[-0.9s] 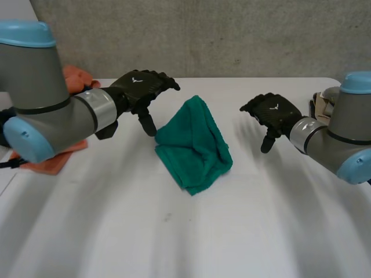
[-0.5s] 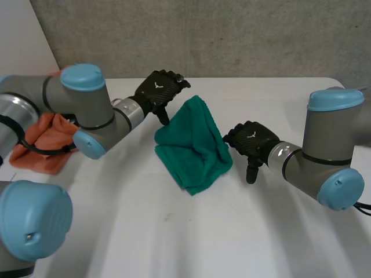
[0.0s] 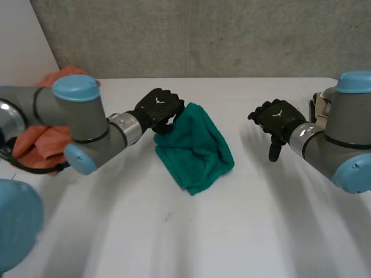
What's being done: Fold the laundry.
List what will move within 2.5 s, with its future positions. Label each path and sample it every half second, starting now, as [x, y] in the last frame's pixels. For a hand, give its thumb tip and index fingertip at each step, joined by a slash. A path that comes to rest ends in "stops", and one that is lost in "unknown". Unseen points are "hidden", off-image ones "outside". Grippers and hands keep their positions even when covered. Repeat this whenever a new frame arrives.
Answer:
green towel: [194, 149] [194, 155] stops
left robot hand: [169, 129]/[176, 118] [147, 145]/[171, 115] [157, 146]/[176, 108] [169, 172]/[189, 131] [179, 152]/[216, 97] [188, 155]/[229, 97]
right robot hand: [272, 159]/[249, 118] [241, 165]/[219, 121] [240, 194]/[205, 155] [240, 179]/[208, 139] [222, 185]/[189, 147] [219, 180]/[191, 144]

